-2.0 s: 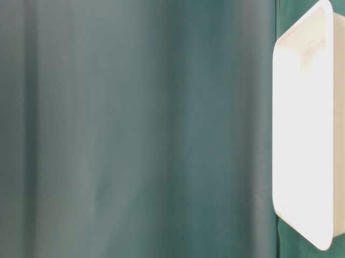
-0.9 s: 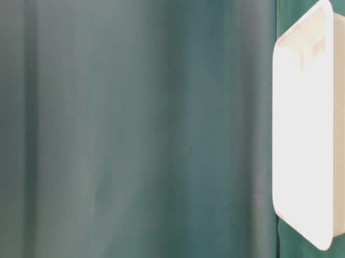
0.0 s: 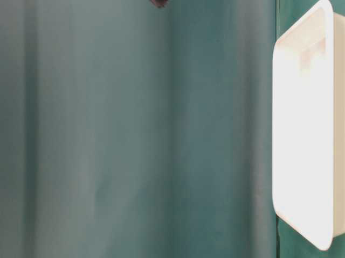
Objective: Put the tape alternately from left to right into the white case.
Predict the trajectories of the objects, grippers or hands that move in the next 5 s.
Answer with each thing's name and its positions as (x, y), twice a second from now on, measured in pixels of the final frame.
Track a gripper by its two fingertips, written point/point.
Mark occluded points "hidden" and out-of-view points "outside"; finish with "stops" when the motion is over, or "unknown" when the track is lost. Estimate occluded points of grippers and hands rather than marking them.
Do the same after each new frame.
robot's left gripper: outside (229, 249)/outside (253, 233)/outside (257, 236)/outside stops
robot's right gripper: outside/(182, 7) (217, 6)/(213, 28) (254, 29)/(243, 45) (257, 28)/(245, 46) outside/(260, 30) outside/(274, 24) outside outside outside outside outside

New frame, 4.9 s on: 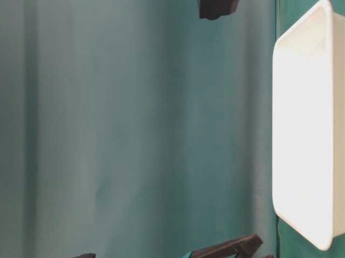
red tape roll: hidden hidden hidden (283, 83) (291, 117) (303, 122) (311, 125) (319, 128) (322, 129) stops
robot's left gripper: (259, 237)/outside (259, 237)/outside (259, 237)/outside (259, 237)/outside (259, 237)/outside (260, 238)/outside (262, 239)/outside (262, 239)/outside (262, 239)/outside (262, 239)/outside (266, 243)/outside
robot's right gripper: outside outside (313, 11)/(307, 15) (281, 94)/(276, 90) (284, 127)/(278, 121) (295, 130)/(289, 124) (298, 134)/(292, 127) (305, 139)/(285, 122) (305, 138)/(285, 123) (284, 132)/(265, 118) (281, 107)/(261, 104)

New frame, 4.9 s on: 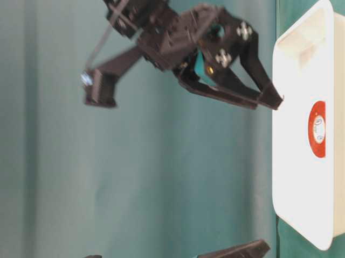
robot's left gripper: (265, 242)/outside (267, 243)/outside (275, 252)/outside outside outside outside outside outside outside outside outside
robot's right gripper: (282, 110)/(262, 104) (275, 99)/(257, 100) (276, 99)/(258, 100) (277, 98)/(259, 99) (279, 98)/(260, 99) (284, 94)/(264, 96) stops

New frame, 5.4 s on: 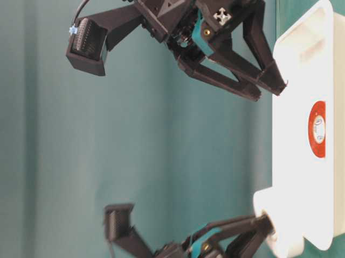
white tape roll: (278, 223) (291, 205) (305, 191) (318, 187) stops
robot's left gripper: (268, 216)/(270, 217) (283, 188)/(285, 188) (292, 189)/(294, 189) (276, 188)/(305, 192) (275, 187)/(304, 192) (261, 189)/(291, 205) (275, 225)/(308, 254) (278, 243)/outside (277, 243)/outside (277, 242)/outside (282, 247)/outside
robot's right gripper: (287, 93)/(266, 95) (287, 93)/(266, 95) (287, 93)/(267, 95) (291, 89)/(270, 92) (292, 88)/(271, 91) (293, 88)/(271, 91) (293, 88)/(271, 91) (296, 85)/(274, 88) (298, 83)/(276, 87) (307, 78)/(283, 85) outside/(321, 57)

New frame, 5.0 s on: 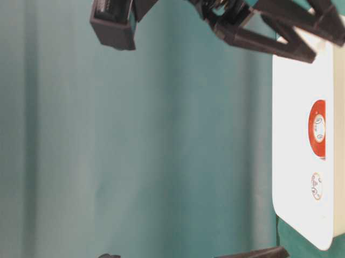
blue tape roll: hidden hidden hidden hidden hidden hidden (326, 42) (309, 48) (286, 54) (285, 57) (295, 60)
robot's left gripper: (282, 246)/outside (282, 247)/outside (283, 247)/outside (284, 248)/outside (290, 253)/outside stops
robot's right gripper: outside/(320, 58) outside outside outside outside outside outside/(340, 36) (328, 48)/(319, 50) (299, 61)/(292, 59) (297, 63)/(291, 60) (300, 70)/(293, 66)

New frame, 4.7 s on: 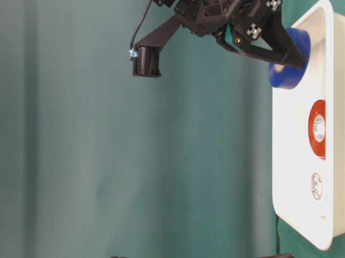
blue tape roll: (289, 58) (299, 61) (310, 62) (322, 61) stops
robot's left gripper: (290, 254)/outside (290, 254)/outside (290, 254)/outside (290, 254)/outside (289, 253)/outside (290, 254)/outside (289, 253)/outside (290, 253)/outside (303, 244)/outside (336, 200)/outside outside
robot's right gripper: (303, 67)/(296, 63) (299, 71)/(292, 68) (306, 75)/(286, 65) (306, 75)/(286, 65) (301, 80)/(282, 70) (306, 80)/(285, 74) (318, 69)/(291, 74) outside/(311, 59) outside/(312, 57) outside/(319, 50) outside/(325, 44)

